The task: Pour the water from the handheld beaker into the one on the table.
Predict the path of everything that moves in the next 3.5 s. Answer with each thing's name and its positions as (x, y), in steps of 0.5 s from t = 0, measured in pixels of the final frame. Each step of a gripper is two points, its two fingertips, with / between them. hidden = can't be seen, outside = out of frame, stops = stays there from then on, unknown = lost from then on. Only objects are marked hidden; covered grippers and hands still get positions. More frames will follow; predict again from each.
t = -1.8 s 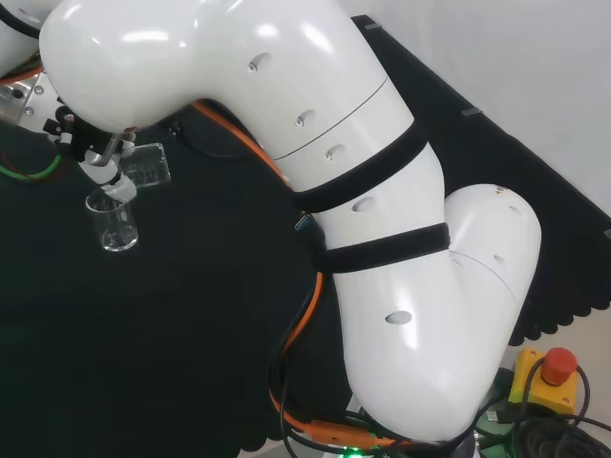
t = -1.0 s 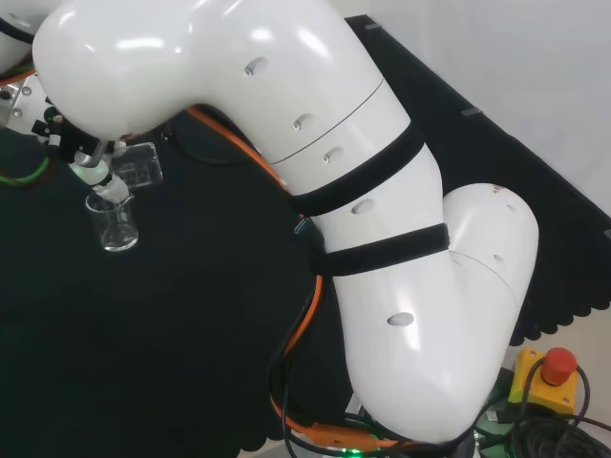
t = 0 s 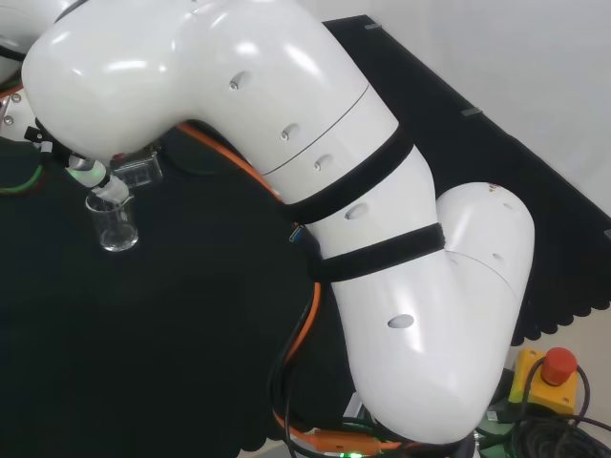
clear glass beaker: (129, 170) (128, 171) (128, 171) (126, 169) (123, 165) (124, 158) (133, 150) (141, 145)
robot gripper: (121, 198)/(119, 157) (120, 198)/(118, 158) (120, 199)/(118, 159) (118, 199)/(116, 157) (116, 196)/(114, 154) (116, 187)/(113, 146) (123, 174)/(119, 135) (131, 166)/(125, 128)

